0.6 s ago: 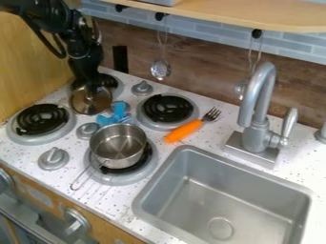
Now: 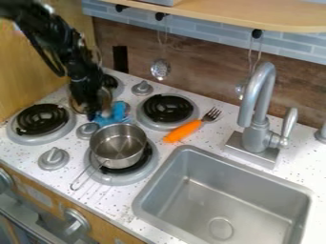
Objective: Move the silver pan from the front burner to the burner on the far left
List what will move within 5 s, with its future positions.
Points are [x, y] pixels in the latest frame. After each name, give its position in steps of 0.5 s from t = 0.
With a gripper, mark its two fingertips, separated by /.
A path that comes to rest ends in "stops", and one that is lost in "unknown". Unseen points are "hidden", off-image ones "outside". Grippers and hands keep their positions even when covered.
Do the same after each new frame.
silver pan with wire handle: [117, 147] [117, 147] [117, 147] [117, 147] [117, 147] [116, 147] [115, 146] [108, 153] [106, 135] [83, 112] [56, 113]
black robot gripper: [91, 120]/[105, 113] [90, 120]/[94, 112] [89, 120]/[83, 111] [91, 125]/[81, 115] [96, 132]/[83, 122] [99, 140]/[87, 131] [102, 146]/[90, 141] [99, 146]/[93, 141] [97, 127]/[92, 123] [72, 106]/[68, 103] [45, 107]/[40, 104]

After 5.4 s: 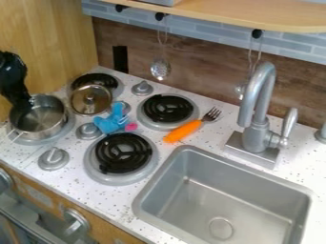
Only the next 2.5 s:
silver pan with wire handle: [37, 118] [30, 114] [25, 113] [25, 119] stops
black robot gripper: [27, 112]/[21, 109] [15, 110]/[10, 107] [8, 113]/[3, 110] [11, 122]/[4, 117] [20, 121]/[3, 111] [24, 126]/[4, 113]

